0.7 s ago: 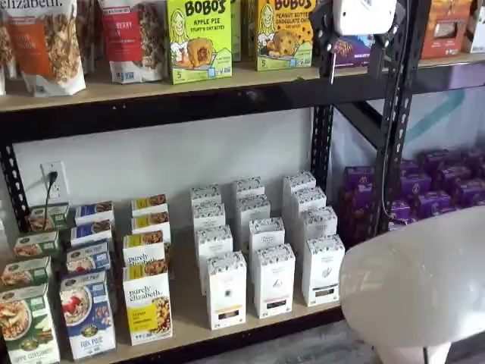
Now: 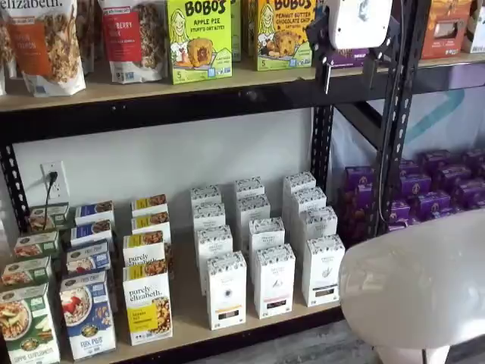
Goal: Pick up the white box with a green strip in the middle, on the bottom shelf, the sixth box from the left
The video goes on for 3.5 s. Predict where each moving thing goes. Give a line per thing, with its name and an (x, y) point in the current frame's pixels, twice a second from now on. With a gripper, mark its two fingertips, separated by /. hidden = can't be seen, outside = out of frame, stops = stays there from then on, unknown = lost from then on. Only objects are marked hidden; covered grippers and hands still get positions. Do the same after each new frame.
robot gripper: (326, 93)/(369, 89) (320, 133)/(361, 128) (317, 165)/(356, 160) (316, 192)/(353, 188) (310, 214)/(346, 209) (303, 231)/(338, 227) (293, 241)/(326, 236) (292, 246)/(323, 240)

